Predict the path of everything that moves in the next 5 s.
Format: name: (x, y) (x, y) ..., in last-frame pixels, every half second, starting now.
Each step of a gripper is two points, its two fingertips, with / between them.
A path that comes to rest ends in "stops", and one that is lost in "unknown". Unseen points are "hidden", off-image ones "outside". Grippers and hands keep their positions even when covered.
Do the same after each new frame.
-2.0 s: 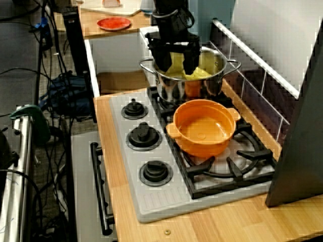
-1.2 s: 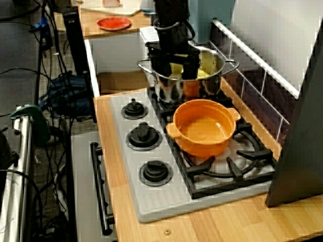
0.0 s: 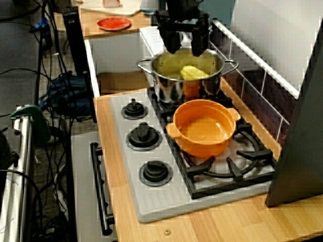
orange plastic pot: (203, 128) (203, 128) (203, 128) (203, 128) (203, 128) (203, 128) (203, 128) (203, 128) (203, 128) (202, 127) (195, 122)
black robot gripper: (173, 53)/(197, 56) (173, 60)/(195, 66) (176, 75)/(197, 85) (181, 87)/(201, 101) (192, 105)/(207, 122) (198, 113)/(212, 132) (202, 125)/(216, 145) (202, 134)/(216, 156) (202, 142)/(216, 166) (206, 149)/(211, 159) (202, 140)/(207, 150)

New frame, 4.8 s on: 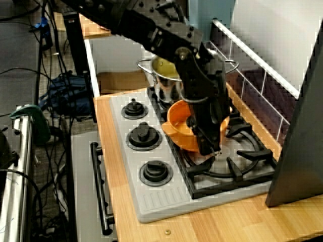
orange plastic pot: (198, 125) (192, 118) (189, 112) (187, 107) (186, 103) (187, 93) (186, 73) (184, 63) (181, 53) (181, 45) (180, 41)
black robot gripper: (204, 144)/(209, 154) (199, 134)/(204, 145) (197, 127)/(201, 136) (195, 121)/(199, 130) (194, 117)/(199, 126) (196, 104)/(201, 113) (197, 83)/(201, 91) (195, 71)/(200, 78) (194, 60)/(199, 68) (195, 53)/(199, 59) (194, 47)/(199, 53)

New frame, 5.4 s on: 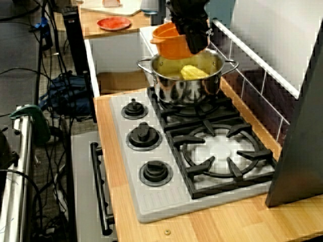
orange plastic pot: (180, 40) (181, 43) (187, 46) (193, 69) (199, 93) (204, 113) (202, 124) (202, 126) (201, 129) stops
black robot gripper: (193, 46)/(198, 52) (193, 51)/(198, 57) (200, 54)/(205, 60) (205, 80)/(210, 88) (209, 107)/(215, 115) (213, 130)/(219, 139) (210, 140)/(217, 150) (207, 139)/(218, 153) (203, 138)/(220, 156) (200, 129)/(218, 149) (196, 115)/(216, 133)

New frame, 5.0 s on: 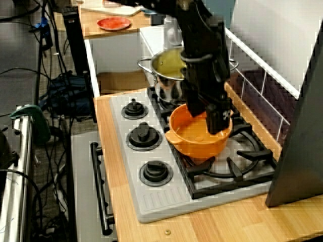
black robot gripper: (196, 115)/(216, 133) (191, 102)/(210, 117) (181, 75)/(199, 88) (173, 52)/(189, 63) (174, 50)/(188, 60) (174, 47)/(187, 56) (174, 46)/(185, 55) (174, 50)/(183, 59) (179, 61)/(187, 72) (185, 72)/(193, 84) (191, 73)/(198, 85)

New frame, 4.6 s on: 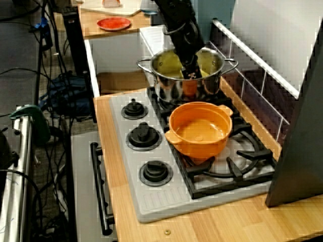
steel pot: (187, 76) (189, 74) (191, 73) (191, 71) (192, 70) (192, 70) (192, 69) (193, 67) (193, 67) (190, 68) (187, 69)
yellow toy corn: (195, 75) (197, 74) (199, 73) (200, 71) (201, 70) (202, 70) (204, 69) (206, 68) (206, 68) (203, 68) (200, 69)
beige toy potato: hidden hidden hidden hidden (172, 74) (170, 73) (171, 71) (172, 70) (173, 70) (168, 67) (166, 68)
black robot gripper: (187, 74)/(195, 86) (192, 73)/(199, 85) (193, 72)/(200, 84) (190, 70)/(197, 82) (188, 69)/(194, 81) (188, 70)/(193, 81) (190, 71)/(195, 81) (192, 72)/(197, 82) (192, 73)/(197, 82) (187, 73)/(191, 81) (183, 71)/(186, 79)

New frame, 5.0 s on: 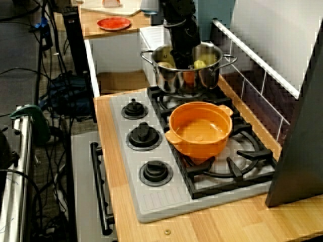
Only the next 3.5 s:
black robot gripper: (183, 71)/(186, 79) (184, 64)/(187, 71) (184, 57)/(187, 63) (185, 50)/(188, 56) (188, 46)/(191, 51) (190, 44)/(194, 50) (188, 48)/(197, 54) (184, 54)/(197, 63)

